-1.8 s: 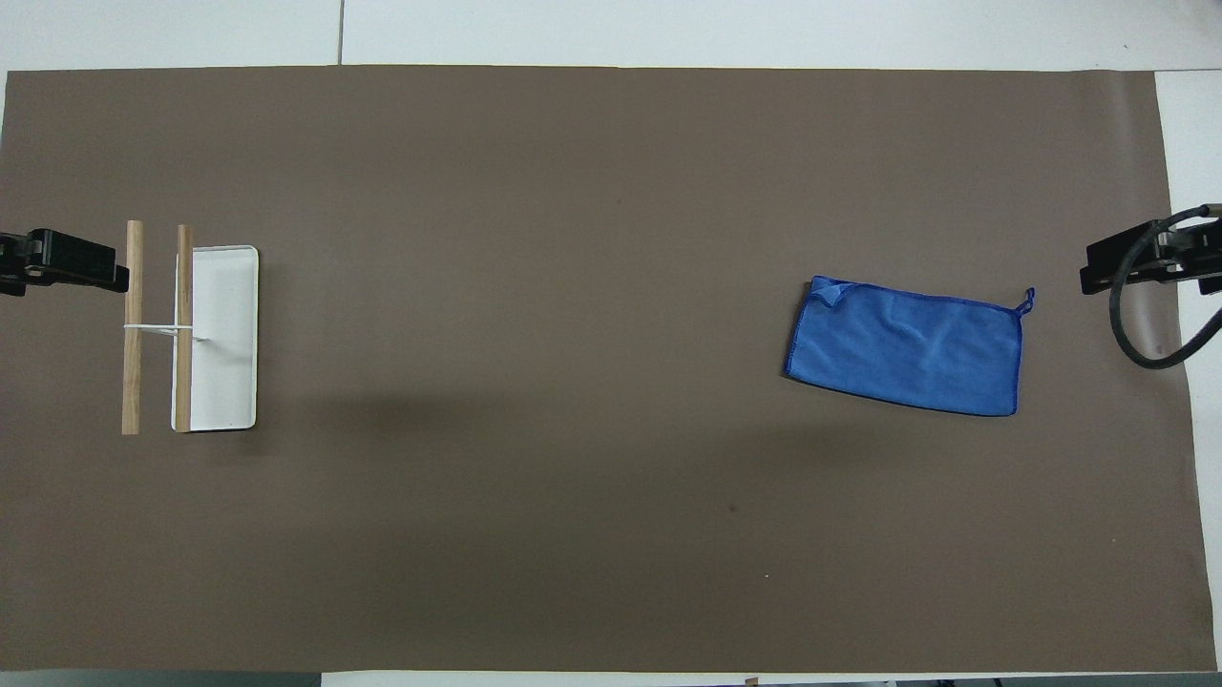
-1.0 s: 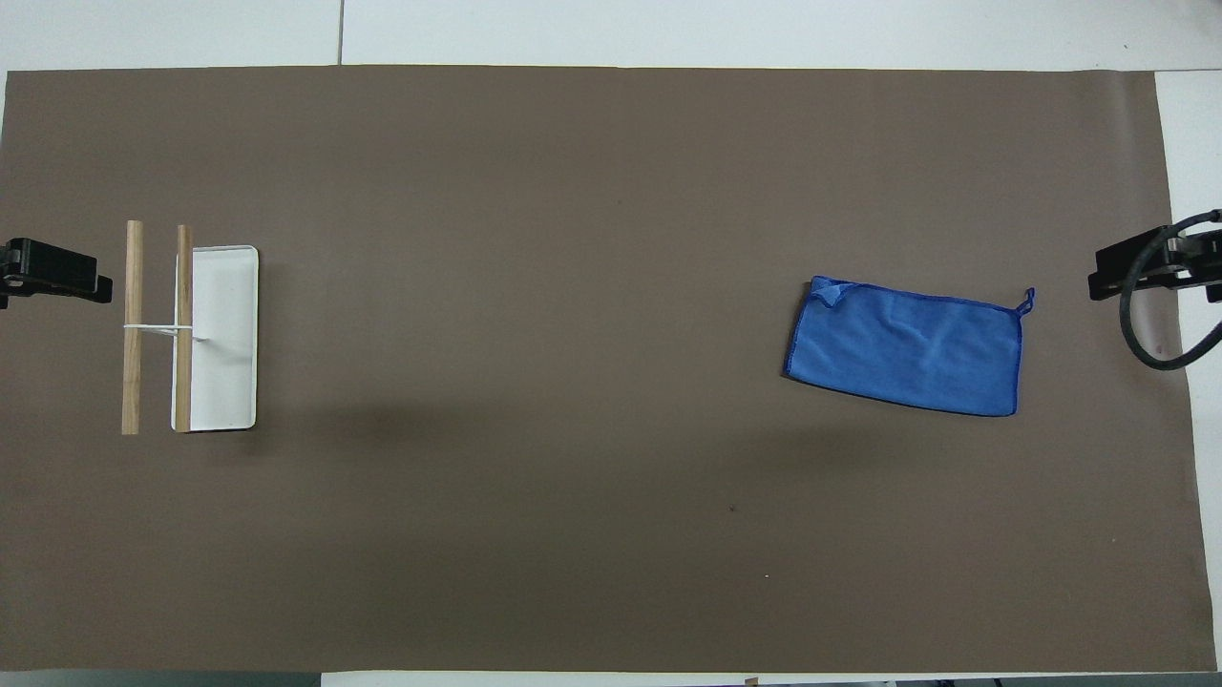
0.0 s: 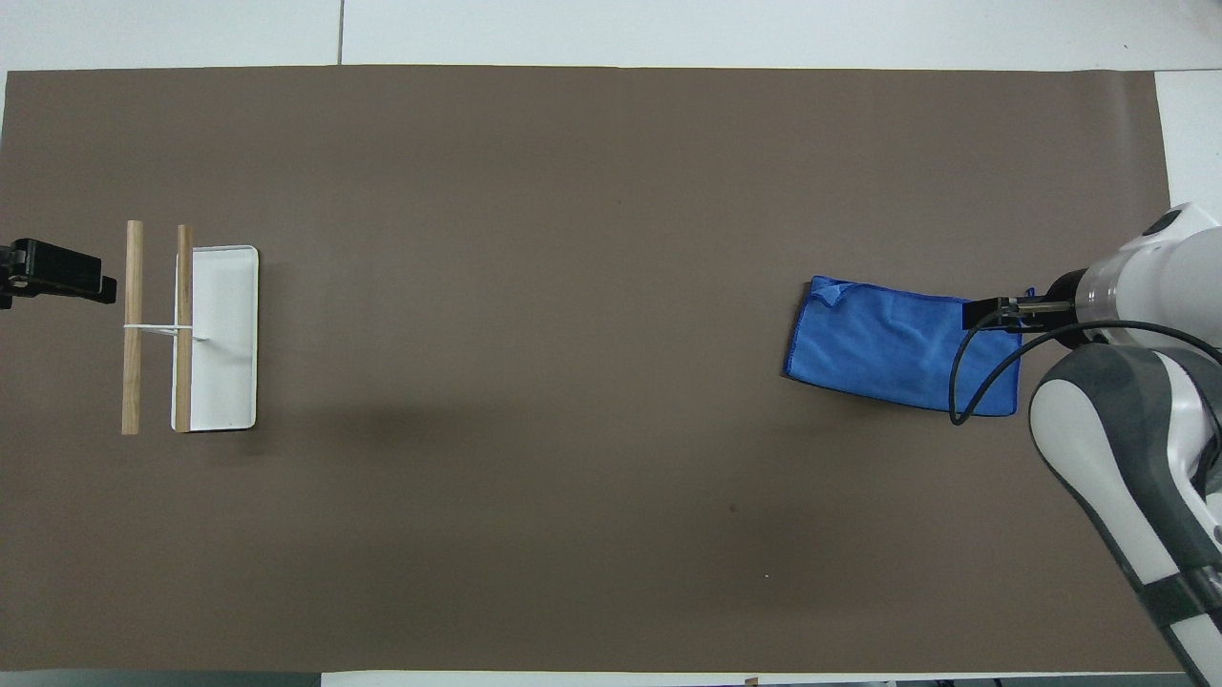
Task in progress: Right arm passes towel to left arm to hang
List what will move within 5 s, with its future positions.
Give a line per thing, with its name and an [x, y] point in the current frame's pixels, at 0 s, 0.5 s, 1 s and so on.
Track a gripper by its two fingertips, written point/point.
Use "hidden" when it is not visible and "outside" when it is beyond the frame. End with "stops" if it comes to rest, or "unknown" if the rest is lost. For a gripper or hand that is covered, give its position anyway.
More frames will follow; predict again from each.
blue towel: [907, 347] [907, 347] [907, 347] [914, 343] [915, 325] [924, 283] [802, 226] [600, 185] [459, 195] [410, 218] [404, 222]
robot's left gripper: [104, 290]/[6, 296] [104, 290]/[6, 296] [104, 290]/[6, 296] [104, 290]/[6, 296] [102, 289]/[4, 296] [95, 287]/outside [95, 286]/outside [113, 303]/[17, 311] [231, 274]/[159, 324] [334, 225]/[309, 314] [393, 219]/[395, 302]
robot's right gripper: [1049, 321]/[969, 320] [1017, 335]/[946, 330] [984, 352]/[918, 346] [973, 349]/[923, 344] [951, 329]/[941, 327] [967, 273]/[956, 270] [842, 206]/[834, 198] [595, 140]/[591, 126] [494, 160]/[493, 144] [446, 189]/[444, 173] [432, 195]/[430, 179]

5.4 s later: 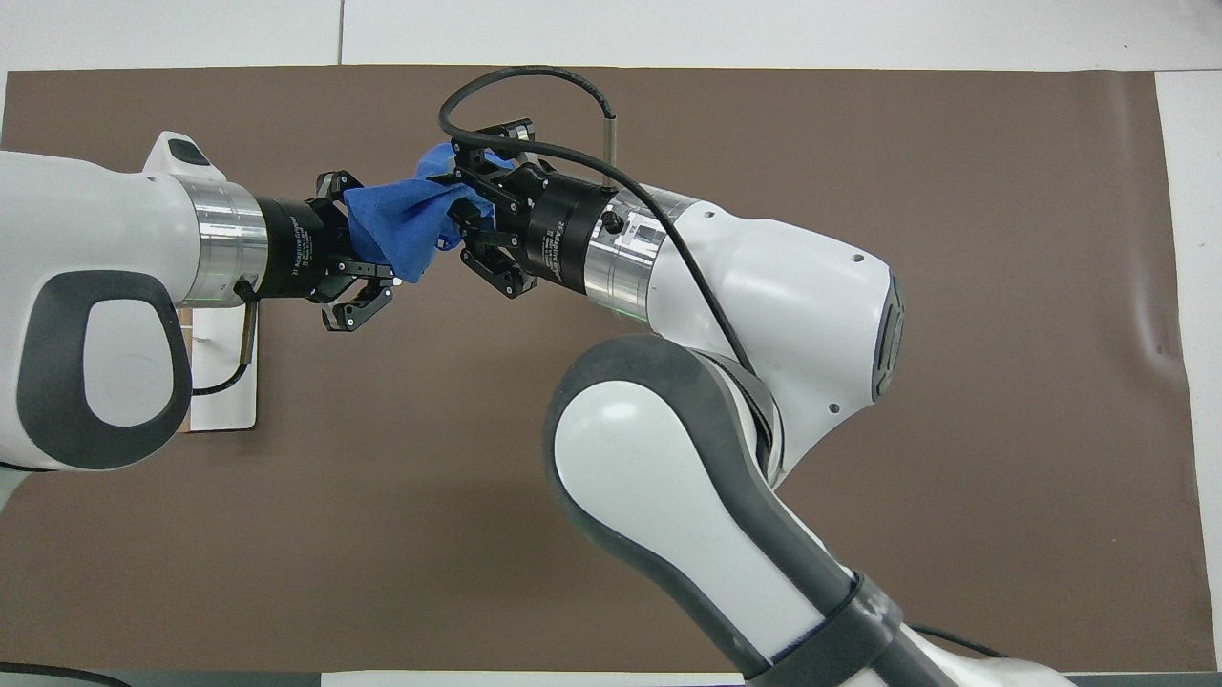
blue towel: [407, 218] [407, 216] [354, 255] [269, 283] [202, 287] [148, 285] [150, 291] [144, 298] [148, 301] [168, 300] [183, 300]
robot's left gripper: [411, 240]/[412, 263] [368, 235]/[368, 236] [304, 228]/[303, 230] [212, 236]/[211, 238] [105, 239]/[104, 241] [50, 241]/[49, 243] [51, 252]/[51, 253] [12, 274]/[12, 275] [26, 301]/[25, 302] [61, 296]/[61, 316] [19, 218]/[3, 299]
robot's right gripper: [437, 192]/[435, 176] [446, 193]/[443, 166] [585, 210]/[545, 141] [749, 216]/[702, 171] [899, 259]/[833, 237] [1051, 258]/[963, 247] [1181, 297]/[1077, 289] outside/[1117, 305] [1206, 306]/[1094, 301] [1178, 290]/[1066, 289] [1158, 292]/[1047, 294]

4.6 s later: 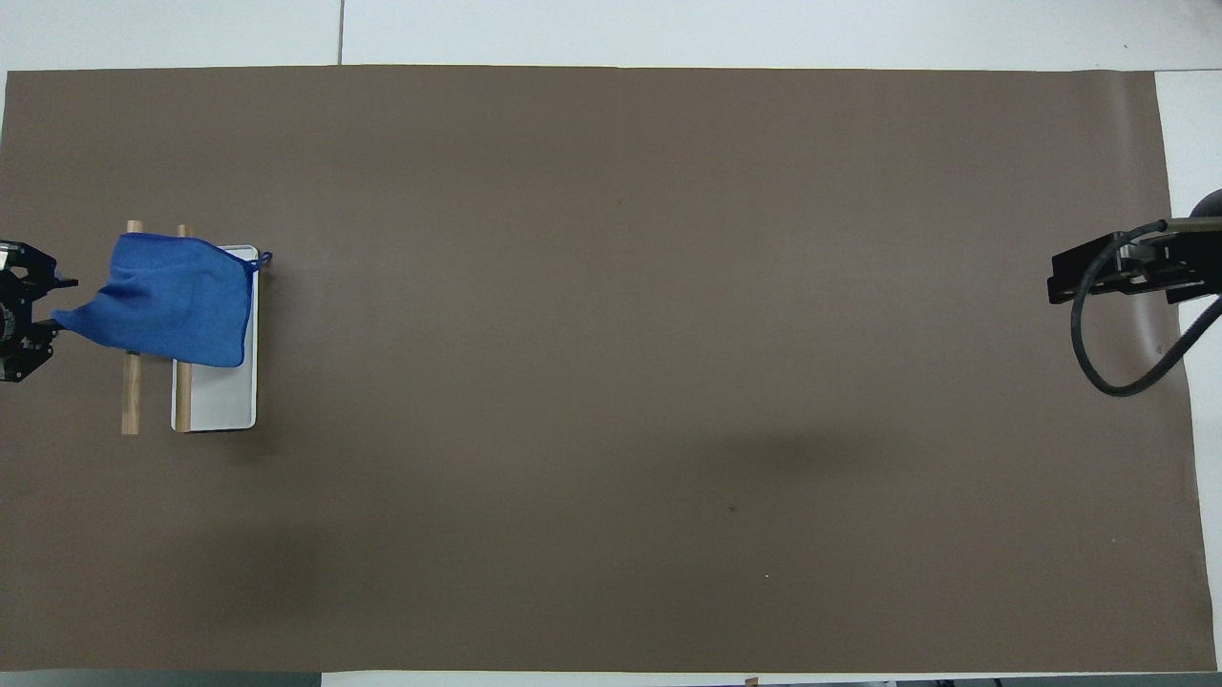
robot's left gripper: [60, 282]/[60, 318] [24, 212]/outside [105, 230]/[27, 276] [188, 263]/[100, 291] [156, 271]/[58, 291] [108, 270]/[8, 287] [119, 276]/[20, 292] [124, 279]/[25, 294] [115, 290]/[15, 296] stops

